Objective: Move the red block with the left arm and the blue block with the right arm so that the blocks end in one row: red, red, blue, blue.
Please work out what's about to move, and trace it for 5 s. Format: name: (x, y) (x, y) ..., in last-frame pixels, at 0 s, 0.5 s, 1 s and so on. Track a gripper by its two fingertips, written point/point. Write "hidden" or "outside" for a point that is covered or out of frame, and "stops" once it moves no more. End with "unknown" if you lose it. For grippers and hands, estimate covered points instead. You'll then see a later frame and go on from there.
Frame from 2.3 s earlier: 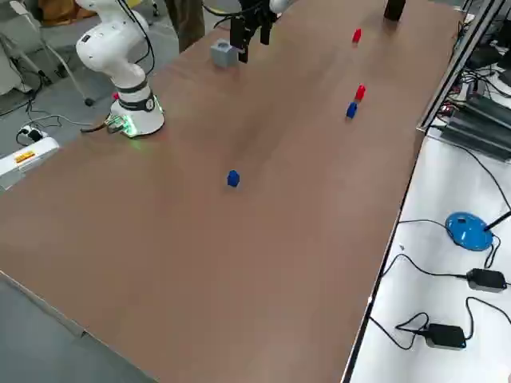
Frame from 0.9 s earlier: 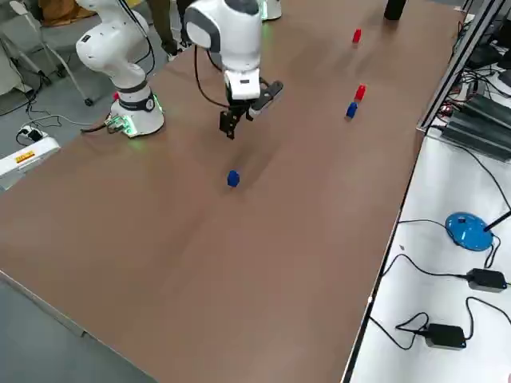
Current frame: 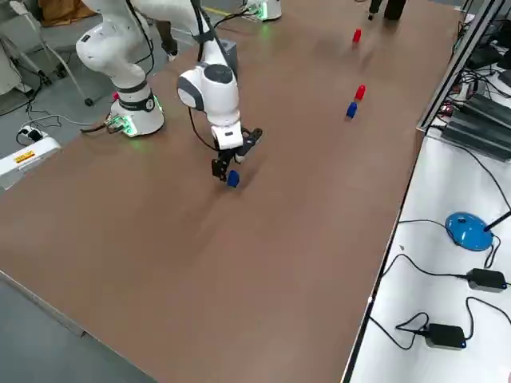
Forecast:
blue block: (233, 179) (233, 179) (233, 179) (233, 179) (235, 179) (238, 178) (240, 178) (254, 172) (267, 166) (279, 159) (291, 153)
red block: (357, 35) (357, 35) (357, 35) (357, 35) (359, 36) (362, 38) (364, 40) (368, 47) (372, 55) (372, 61) (373, 67)
left gripper: (223, 180)/(239, 163) (224, 183)/(239, 167) (226, 183)/(238, 170) (229, 181)/(236, 173) (232, 179)/(238, 172) (235, 178)/(241, 172) (238, 177)/(244, 171) (251, 171)/(257, 165) (264, 165)/(270, 160) (277, 159)/(282, 153) (289, 152)/(294, 146)
right gripper: (370, 20)/(379, 8) (363, 29)/(370, 20) (359, 35)/(363, 28) (357, 34)/(361, 29) (359, 36)/(362, 31) (362, 37)/(365, 33) (364, 39)/(367, 34) (368, 46)/(371, 41) (372, 53)/(374, 49) (372, 60)/(375, 55) (373, 66)/(375, 61)

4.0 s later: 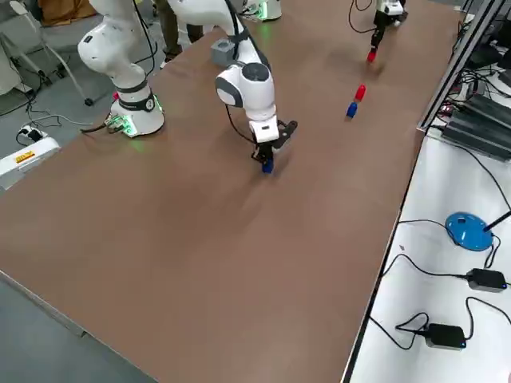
blue block: (267, 166) (279, 159) (291, 153) (303, 146) (313, 141) (320, 137) (326, 133) (332, 129) (334, 127) stops
red block: (372, 55) (372, 61) (373, 67) (373, 73) (376, 76) (375, 77) (373, 78) stops
left gripper: (264, 165)/(270, 160) (277, 159)/(282, 153) (289, 152)/(294, 146) (301, 145)/(306, 140) (310, 141)/(315, 135) (318, 136)/(322, 131) (324, 132)/(329, 127) (331, 128)/(336, 123) (333, 127)/(338, 121) stops
right gripper: (372, 53)/(374, 49) (372, 60)/(375, 55) (373, 66)/(375, 61) (373, 72)/(375, 67) (376, 74)/(378, 69) (376, 75)/(378, 71) (374, 76)/(376, 71) (372, 76)/(374, 72) outside outside outside

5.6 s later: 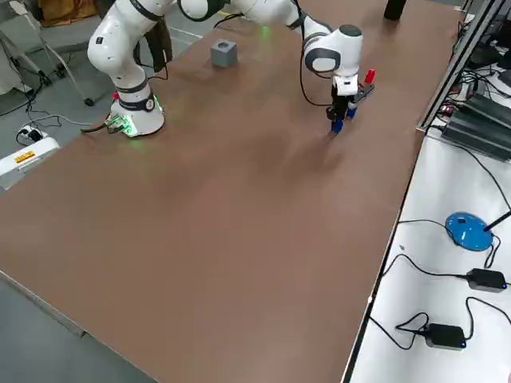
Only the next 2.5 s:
left gripper: (335, 124)/(340, 118) (336, 116)/(348, 107) (338, 109)/(356, 97) (298, 77)/(321, 62) (266, 61)/(289, 44) (237, 55)/(260, 37)

